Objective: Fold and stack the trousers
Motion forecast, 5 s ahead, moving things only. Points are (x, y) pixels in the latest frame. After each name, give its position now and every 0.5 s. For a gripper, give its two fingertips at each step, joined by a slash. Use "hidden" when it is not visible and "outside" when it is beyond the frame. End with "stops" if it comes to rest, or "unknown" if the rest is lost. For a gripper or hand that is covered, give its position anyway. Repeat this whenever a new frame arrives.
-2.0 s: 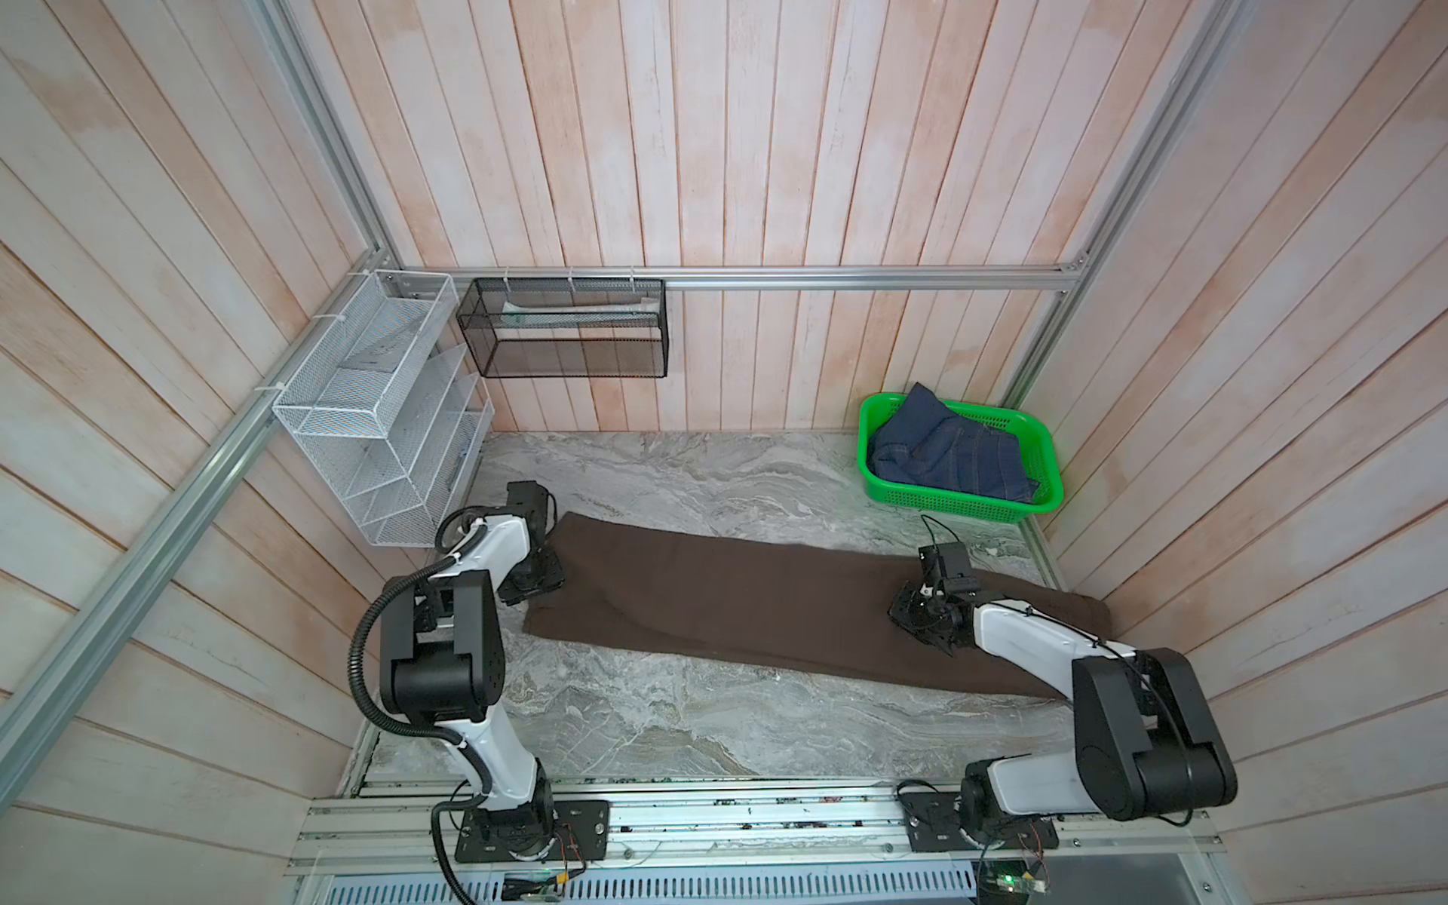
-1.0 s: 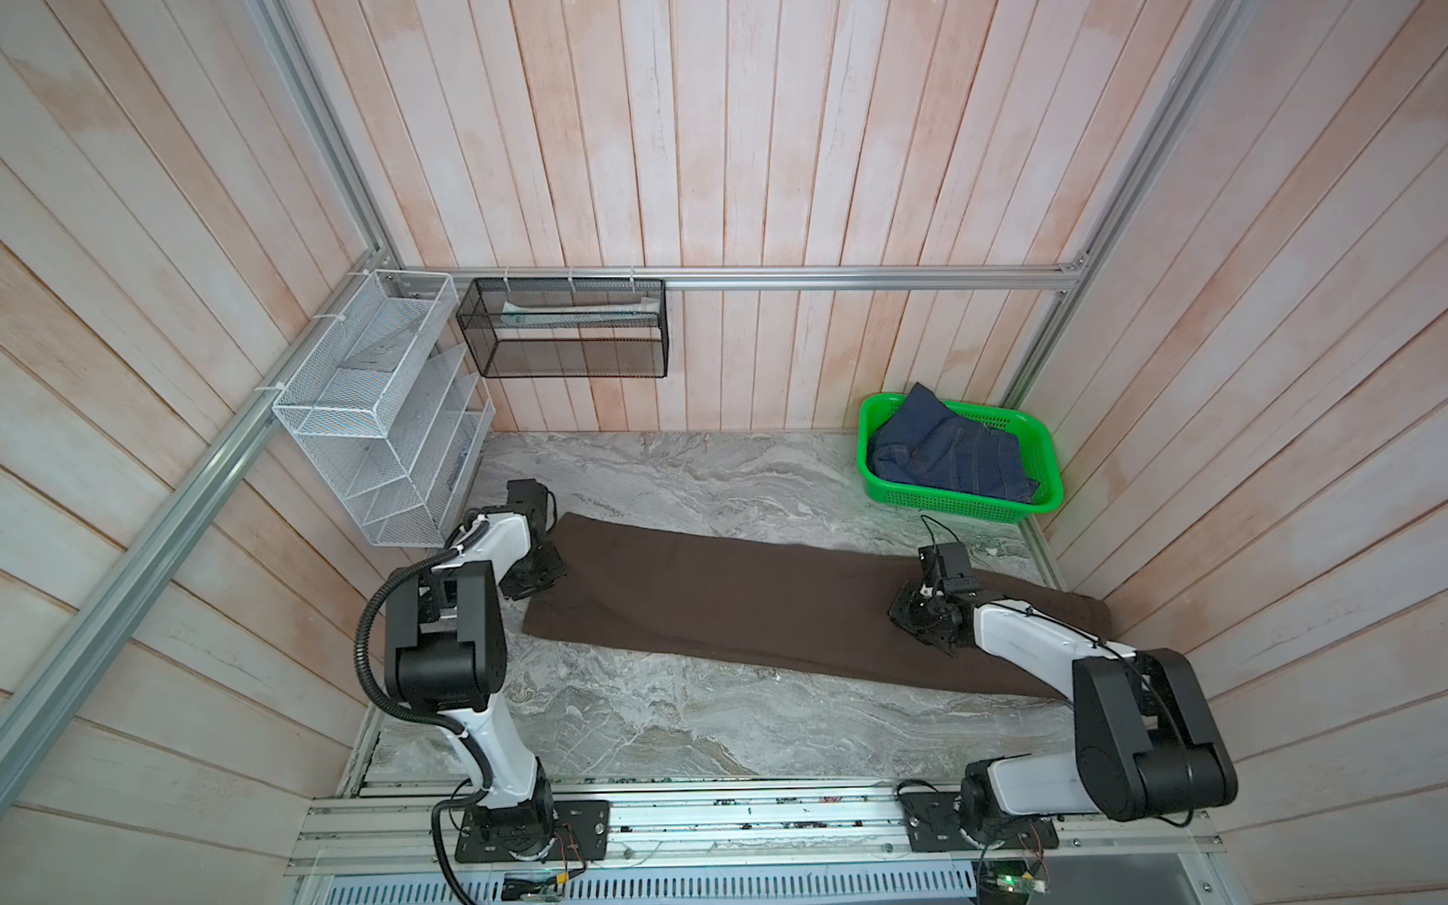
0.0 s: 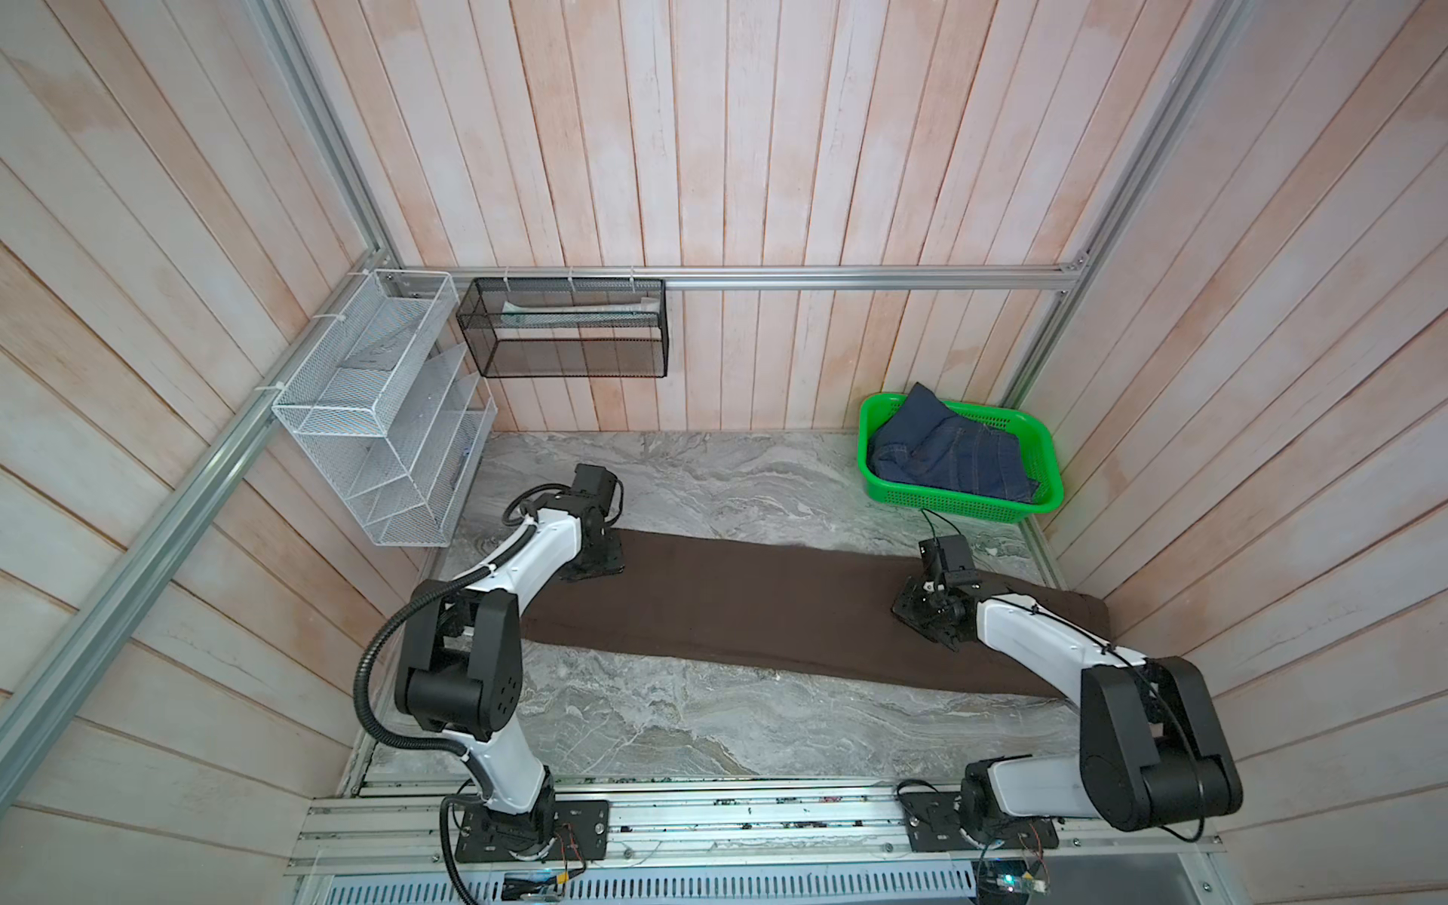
brown trousers: (810, 609) (802, 602) (788, 588) (794, 588) (796, 588) (796, 588) (784, 591) (755, 592) (767, 594) (786, 595) (800, 595)
robot's left gripper: (584, 573)/(609, 568) (571, 594)/(589, 589) (542, 594)/(571, 583) (503, 582)/(544, 566) (516, 600)/(551, 585) (539, 592)/(550, 587) (530, 577)/(532, 576) (501, 565)/(504, 564) (525, 533)/(528, 532) (660, 543)/(663, 543) (734, 581)/(737, 580)
robot's right gripper: (898, 608)/(915, 618) (928, 613)/(945, 625) (909, 575)/(925, 584) (926, 576)/(942, 585) (925, 576)/(940, 585) (924, 576)/(939, 585) (908, 580)/(923, 588) (876, 580)/(891, 588) (856, 585)/(871, 592) stops

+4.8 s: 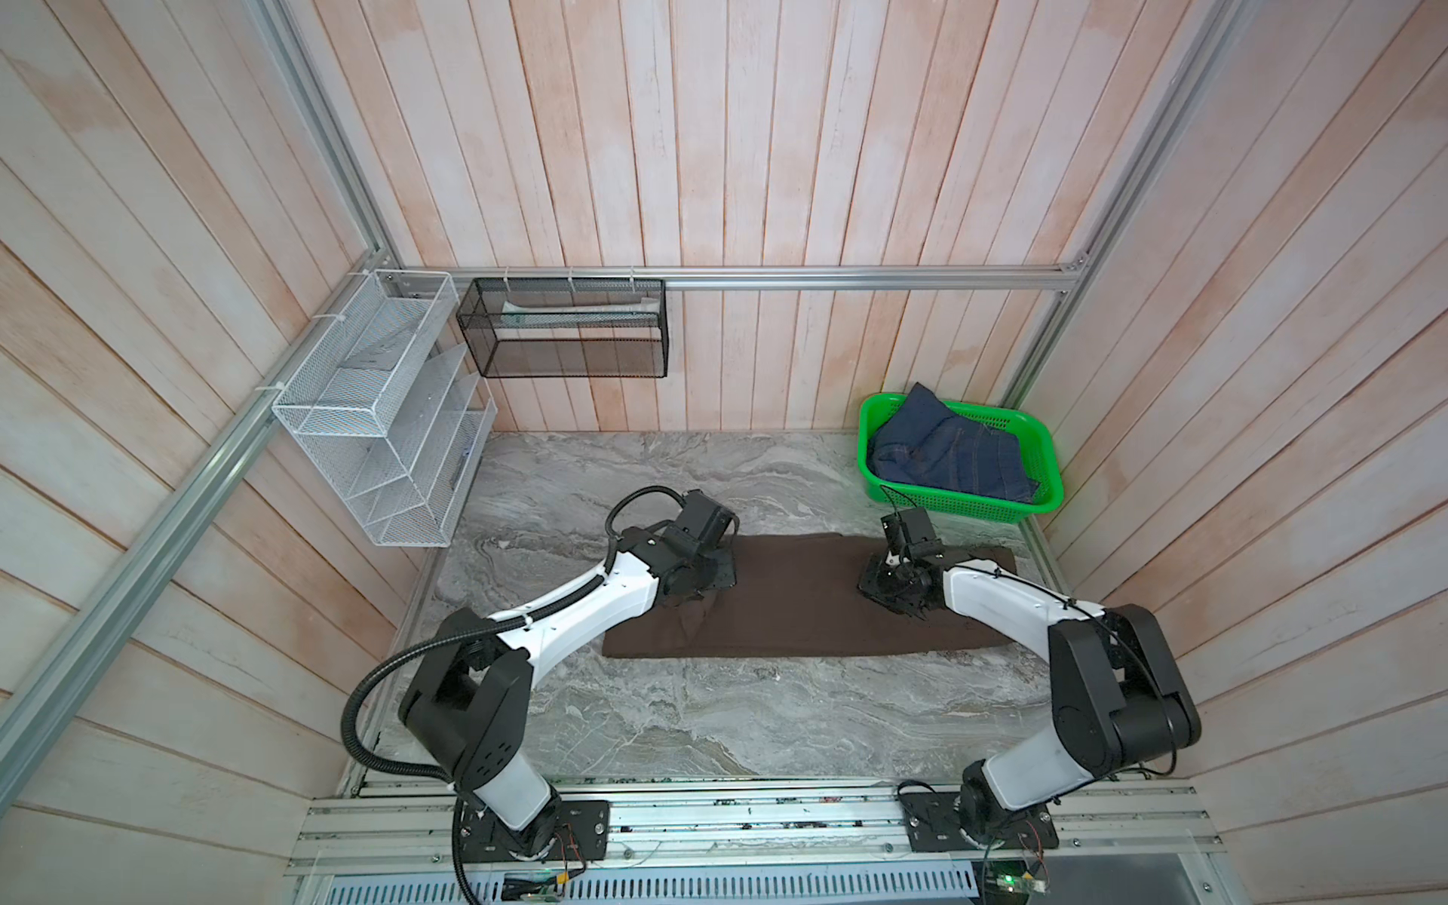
robot's left gripper: (717, 568)/(720, 568) (745, 572)/(748, 572) (786, 582)/(789, 582) (790, 591)/(817, 590) (759, 525)/(803, 522) (665, 582)/(703, 572) (644, 594)/(681, 583) (626, 591)/(665, 578) (624, 603)/(661, 591) (656, 601)/(676, 595) (645, 589)/(647, 589)
robot's right gripper: (860, 585)/(875, 593) (864, 589)/(879, 597) (880, 584)/(895, 594) (886, 585)/(902, 595) (875, 574)/(891, 583) (779, 561)/(796, 565) (772, 597)/(789, 600) (834, 598)/(853, 603) (823, 564)/(843, 570) (849, 569)/(869, 576) (874, 564)/(893, 572)

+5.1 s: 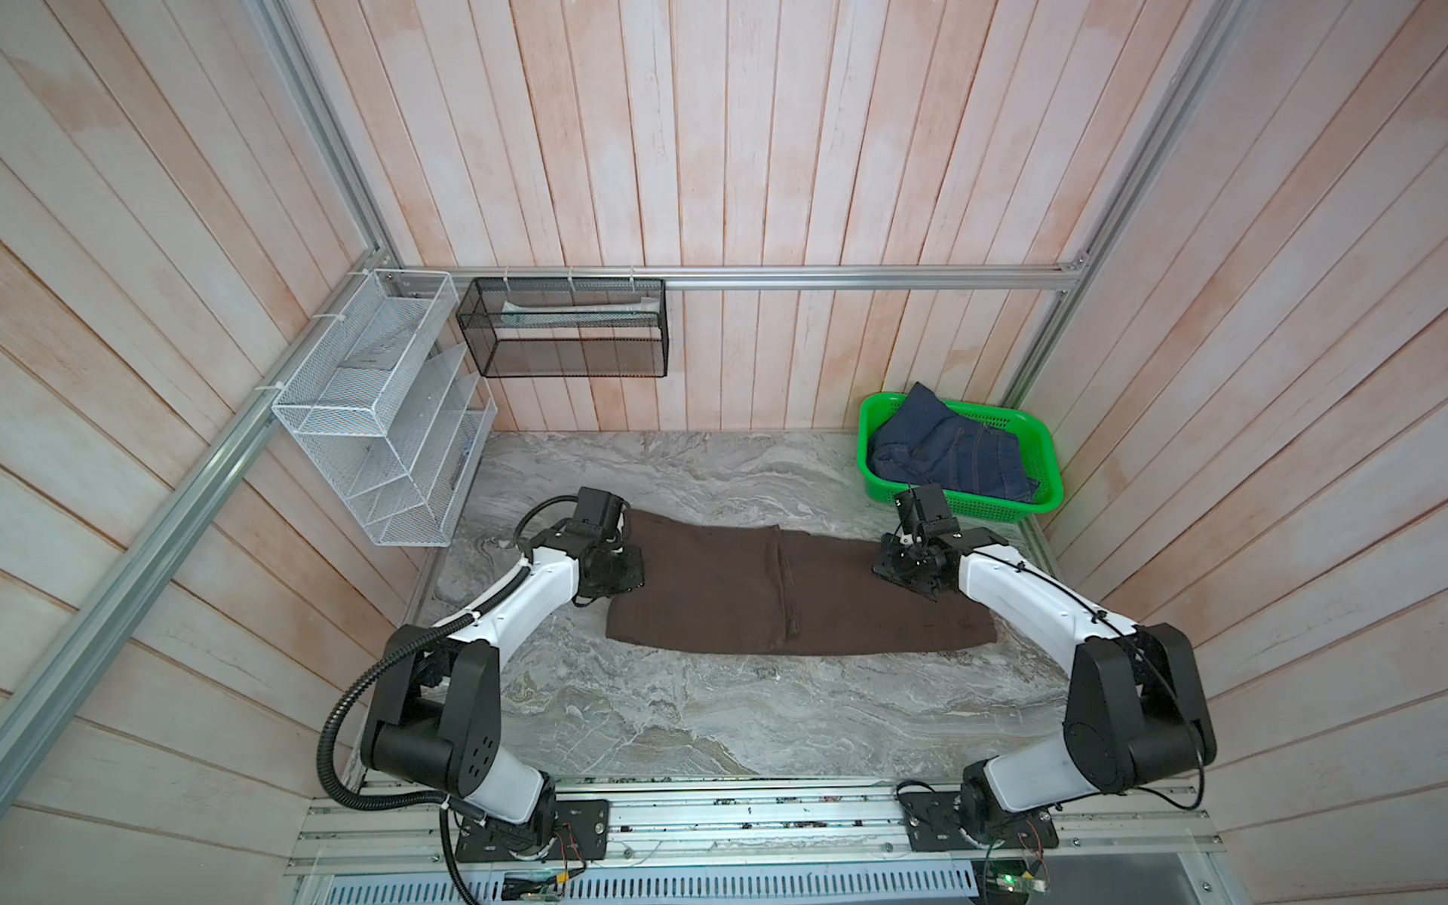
brown trousers: (794, 591) (704, 587) (709, 586) (737, 588) (755, 585) (771, 584) (774, 582) (776, 581) (776, 581) (778, 581) (763, 583)
robot's left gripper: (630, 579)/(631, 579) (535, 568)/(537, 568) (587, 550)/(589, 550) (690, 553)/(692, 553) (773, 569)/(775, 569) (826, 572)/(828, 572) (841, 570)/(843, 570) (844, 574)/(857, 574) (822, 524)/(856, 525) (711, 567)/(737, 562) (692, 589)/(718, 585)
robot's right gripper: (878, 564)/(897, 572) (889, 574)/(914, 585) (858, 569)/(884, 581) (856, 578)/(877, 589) (854, 583)/(862, 587) (852, 584)/(859, 588) (852, 584)/(859, 588) (852, 585)/(859, 588) (881, 562)/(899, 569) (827, 565)/(839, 569) (856, 585)/(868, 591)

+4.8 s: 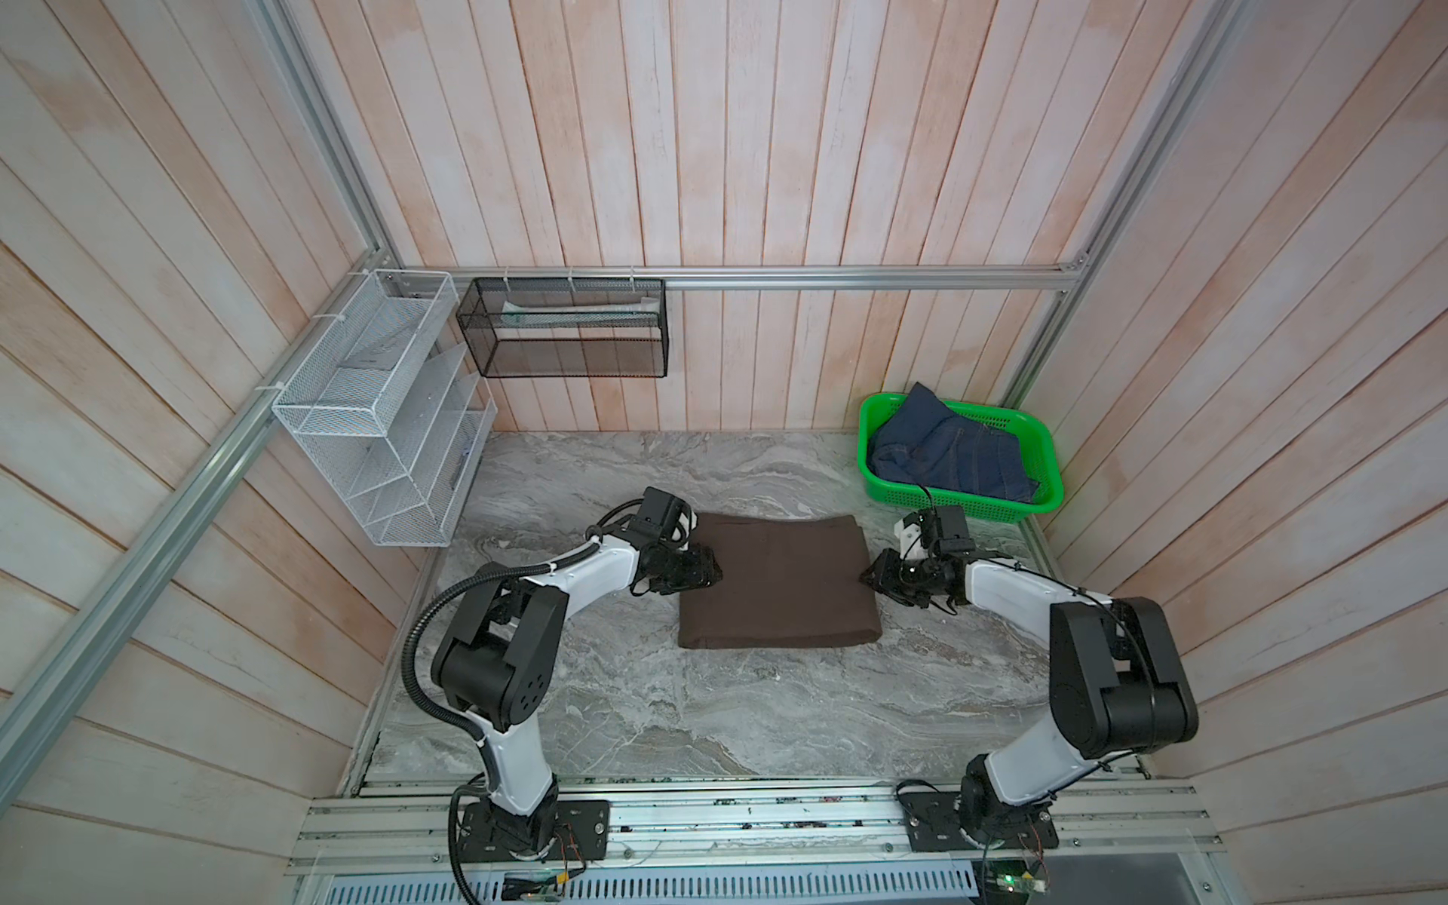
brown trousers: (778, 581) (741, 584) (703, 587) (688, 588) (657, 546) (612, 495) (594, 483) stops
robot's left gripper: (696, 583)/(722, 578) (690, 568)/(733, 566) (649, 543)/(699, 541) (642, 616)/(696, 617) (646, 596)/(690, 593) (581, 529)/(627, 526) (549, 511)/(596, 510) (519, 509)/(579, 496) (492, 588)/(544, 558) (495, 574)/(548, 550) (512, 556)/(567, 541)
robot's right gripper: (860, 578)/(873, 585) (839, 588)/(852, 593) (764, 590)/(780, 595) (816, 547)/(838, 554) (828, 562)/(851, 570) (828, 560)/(850, 568) (827, 556)/(849, 564) (902, 541)/(934, 548) (963, 560)/(1000, 574) (947, 550)/(986, 559) (941, 548)/(980, 555)

